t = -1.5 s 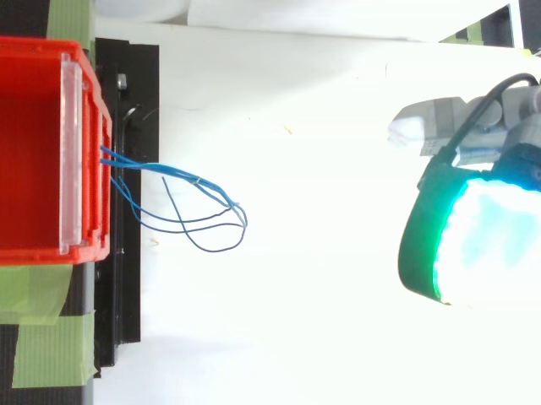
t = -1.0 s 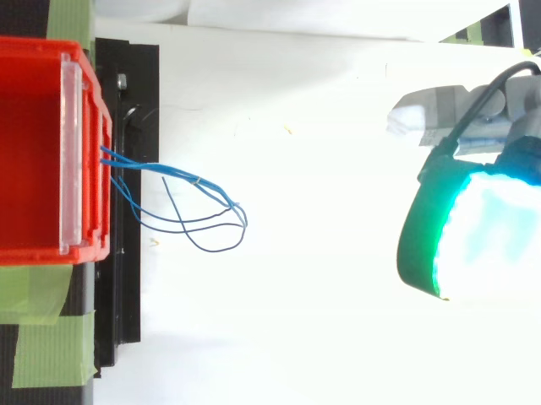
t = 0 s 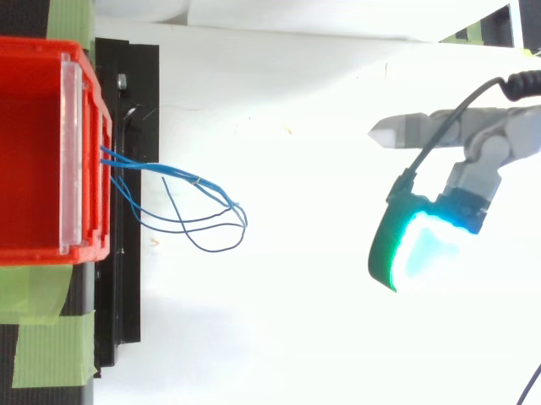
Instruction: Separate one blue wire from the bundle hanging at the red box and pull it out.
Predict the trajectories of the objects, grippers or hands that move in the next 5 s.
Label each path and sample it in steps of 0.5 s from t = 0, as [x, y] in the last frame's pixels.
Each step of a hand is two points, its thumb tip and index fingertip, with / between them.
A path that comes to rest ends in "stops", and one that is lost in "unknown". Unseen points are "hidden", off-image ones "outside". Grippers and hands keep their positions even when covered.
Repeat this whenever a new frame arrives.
robot hand: [539, 403]/[414, 300] [487, 281]/[372, 199] [433, 157]/[330, 98] [334, 159]/[255, 103] [291, 192]/[219, 138] [279, 226]/[211, 158] [271, 251]/[206, 173] [270, 256]/[206, 175] [263, 242]/[204, 166] [237, 262]/[188, 204] [219, 271]/[180, 229]

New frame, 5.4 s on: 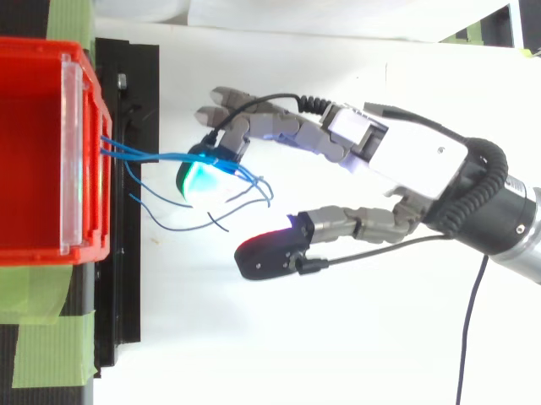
blue wire: [207, 175] [216, 143] [216, 147] [226, 143] [222, 133] [214, 122] [209, 110] [204, 102] [200, 99] [196, 143] [193, 163]
blue wire: [191, 174] [200, 142] [201, 148] [209, 142] [205, 132] [197, 124] [193, 111] [189, 102] [186, 99] [181, 143] [178, 156]
blue wire: [194, 187] [204, 154] [204, 159] [215, 156] [210, 148] [200, 141] [198, 131] [193, 124] [190, 123] [185, 160] [178, 181]
robot hand: [235, 244]/[196, 207] [232, 201]/[185, 161] [222, 204]/[178, 161] [211, 201]/[184, 167] [205, 185]/[182, 150] [202, 173]/[177, 131] [199, 164]/[169, 112] [196, 159]/[164, 100] [196, 154]/[162, 93] [193, 152]/[158, 90] [189, 162]/[157, 102]

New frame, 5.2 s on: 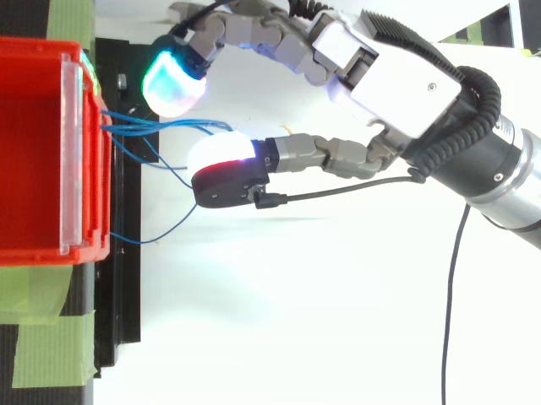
blue wire: [192, 156] [194, 163] [200, 172] [202, 178] [202, 180] [198, 180] [199, 180] [200, 181] [202, 181] [207, 184] [218, 189]
blue wire: [178, 145] [179, 160] [174, 178] [168, 193] [166, 198] [166, 198] [166, 195] [166, 192] [166, 190] [165, 193] [168, 195]
blue wire: [177, 178] [178, 181] [181, 187] [180, 186] [179, 187] [177, 187] [177, 187] [178, 188] [178, 189] stops
robot hand: [188, 169]/[158, 111] [189, 192]/[167, 139] [188, 208]/[173, 160] [188, 211]/[174, 168] [189, 211]/[172, 168] [190, 203]/[163, 159] [191, 201]/[165, 160] [192, 199]/[170, 165] [193, 198]/[174, 169] [200, 197]/[181, 170] [211, 204]/[193, 180]

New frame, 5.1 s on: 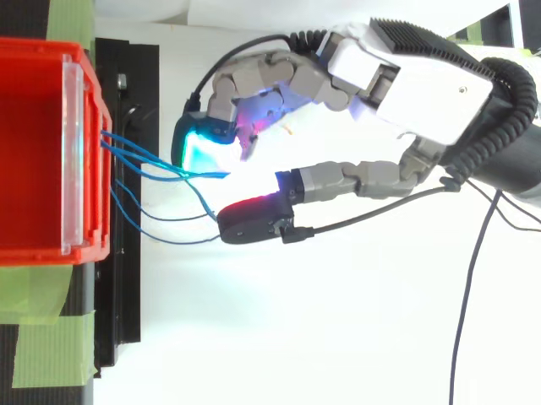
blue wire: [221, 190] [239, 209] [257, 229] [268, 233] [272, 228] [265, 225] [263, 226] [260, 221] [263, 213] [261, 220] [261, 213]
blue wire: [168, 196] [196, 213] [224, 229] [238, 235] [241, 232] [239, 229] [238, 227] [236, 219] [238, 218] [236, 219] [235, 213]
blue wire: [183, 191] [175, 210] [168, 230] [165, 232] [164, 224] [161, 227] [161, 228] [164, 224] [161, 232] [163, 224] [161, 229]
robot hand: [214, 206]/[196, 182] [235, 244]/[217, 228] [255, 282]/[238, 273] [271, 295]/[253, 286] [281, 292]/[262, 279] [283, 293]/[261, 272] [286, 290]/[263, 267] [280, 265]/[265, 261] [287, 285]/[265, 261] [281, 273]/[266, 258] [275, 257]/[269, 251]

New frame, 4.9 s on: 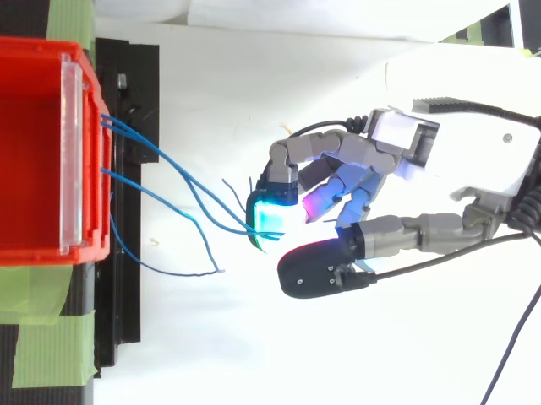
blue wire: [235, 213] [237, 212] [235, 216] [234, 217] [234, 216] [234, 216] [215, 208] [190, 199] [166, 189] stops
robot hand: [276, 256]/[270, 251] [275, 258]/[268, 251] [287, 281]/[264, 255] [286, 282]/[264, 256] [282, 277]/[264, 257] [278, 273]/[265, 258] [278, 270]/[266, 258] [279, 267]/[266, 259] [280, 264]/[266, 259] [273, 265]/[266, 259] [274, 273]/[265, 259]

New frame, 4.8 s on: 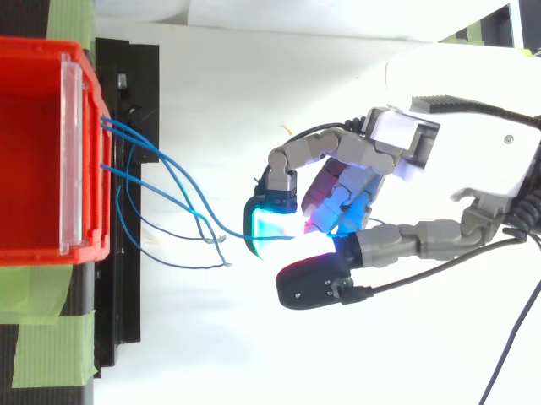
blue wire: [267, 211] [264, 212] [267, 210] [275, 203] [277, 200] stops
robot hand: [274, 271]/[266, 259] [273, 275]/[264, 258] [280, 274]/[267, 250] [287, 265]/[276, 240] [292, 261]/[281, 237] [294, 246]/[280, 230] [287, 228]/[281, 224] [288, 236]/[282, 224] [289, 245]/[283, 224] [295, 262]/[283, 225] [296, 269]/[282, 227]

